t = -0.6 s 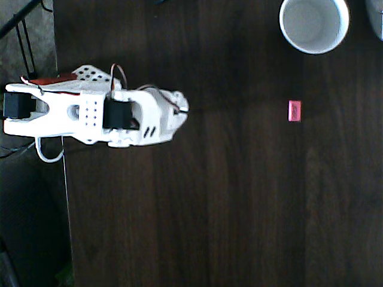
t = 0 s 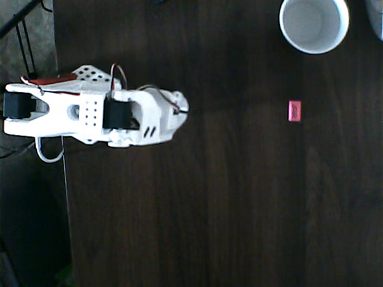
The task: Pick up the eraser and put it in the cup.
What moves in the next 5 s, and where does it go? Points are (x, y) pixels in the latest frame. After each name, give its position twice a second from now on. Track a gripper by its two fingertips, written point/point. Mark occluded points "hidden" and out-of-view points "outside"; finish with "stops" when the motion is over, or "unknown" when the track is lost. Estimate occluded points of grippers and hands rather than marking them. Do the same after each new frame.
pink eraser: (294, 111) (294, 111) (294, 111) (294, 111) (294, 111) (294, 111) (293, 111) (291, 110) (290, 109) (302, 109) (312, 97)
white robot gripper: (188, 109)/(187, 114) (188, 109)/(187, 114) (189, 111)/(188, 116) (193, 119)/(192, 123) (214, 97)/(205, 119) (255, 98)/(245, 118) (273, 102)/(261, 117) (284, 106)/(272, 116) (296, 110)/(283, 114) (308, 111)/(295, 114) (318, 99)/(306, 102)

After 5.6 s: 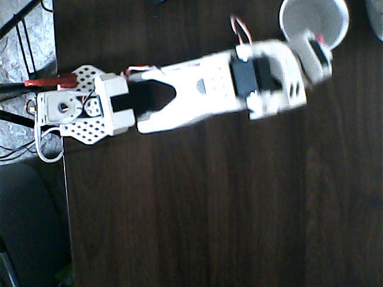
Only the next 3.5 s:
pink eraser: (318, 45) hidden hidden (309, 19) stops
white robot gripper: (323, 45)/(312, 51) (323, 17)/(309, 25) (325, 18)/(308, 29) (299, 62)/(292, 71) (241, 98)/(241, 104) (207, 103)/(207, 108) (194, 104)/(194, 109) (186, 104)/(186, 109)

